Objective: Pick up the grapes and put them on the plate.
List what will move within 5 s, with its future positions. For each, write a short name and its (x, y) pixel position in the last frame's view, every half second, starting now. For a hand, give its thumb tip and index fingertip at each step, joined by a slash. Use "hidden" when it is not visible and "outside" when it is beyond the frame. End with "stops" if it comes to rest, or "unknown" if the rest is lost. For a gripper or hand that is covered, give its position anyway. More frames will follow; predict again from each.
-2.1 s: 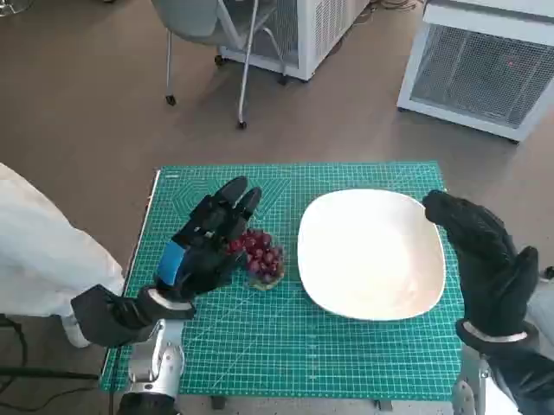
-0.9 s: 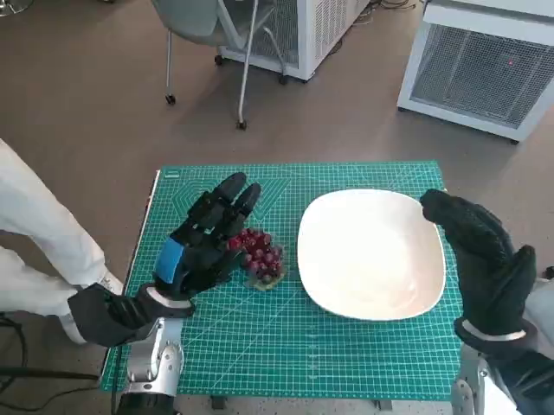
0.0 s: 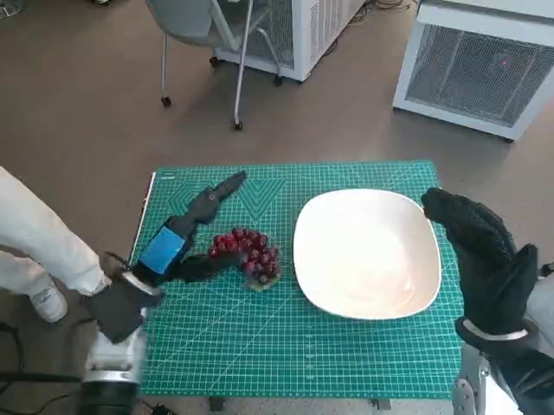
left black-gloved robot hand: (242, 257)/(244, 174) (233, 269)/(248, 186) (237, 278)/(257, 202) (237, 275)/(260, 209) (236, 271)/(263, 216) (236, 267)/(257, 231) (236, 265)/(253, 236) (235, 265)/(249, 241) (234, 264)/(247, 241) (235, 259)/(248, 235) (236, 253)/(250, 229)
right black-gloved robot hand: (530, 246)/(427, 195) (530, 243)/(427, 193) (533, 243)/(428, 193) (534, 244)/(429, 194) (535, 246)/(430, 195) (538, 248)/(432, 196) (539, 250)/(433, 197) stops

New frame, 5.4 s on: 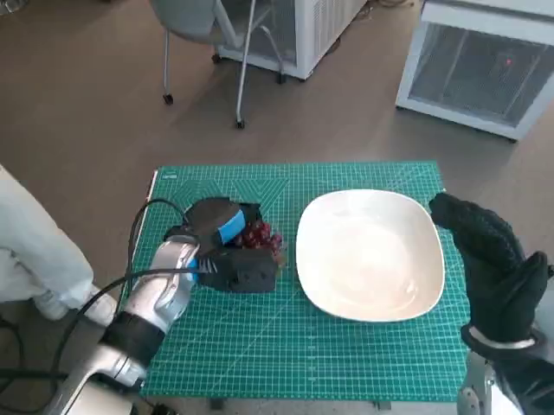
bunch of red grapes: (250, 244) (253, 234) (249, 229) (283, 230) (328, 233) (373, 236) (383, 239) (388, 246) (386, 255) (382, 265) (379, 272)
left black-gloved robot hand: (237, 249)/(251, 225) (238, 237)/(253, 212) (233, 232)/(249, 206) (268, 231)/(286, 206) (314, 231)/(335, 206) (360, 230)/(383, 206) (370, 233)/(395, 210) (375, 240)/(404, 218) (374, 246)/(407, 214) (372, 248)/(406, 200) (359, 246)/(393, 186)
right black-gloved robot hand: (540, 253)/(435, 201) (539, 253)/(435, 201) (539, 252)/(435, 200) (542, 256)/(439, 203) (546, 260)/(445, 207) (551, 265)/(450, 211) (552, 269)/(456, 214) (552, 275)/(456, 215) (552, 278)/(454, 217) stops

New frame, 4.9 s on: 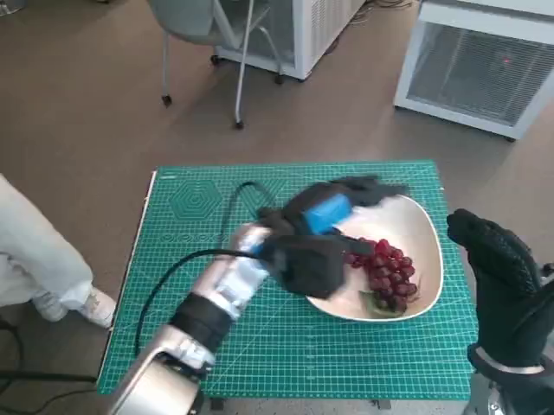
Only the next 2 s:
left black-gloved robot hand: (370, 249)/(406, 188) (315, 236)/(339, 176) (260, 222)/(271, 164) (241, 227)/(250, 169) (231, 237)/(239, 179)
right black-gloved robot hand: (552, 278)/(452, 218) (550, 272)/(447, 213) (547, 267)/(442, 208) (540, 262)/(438, 206) (533, 258)/(433, 204)

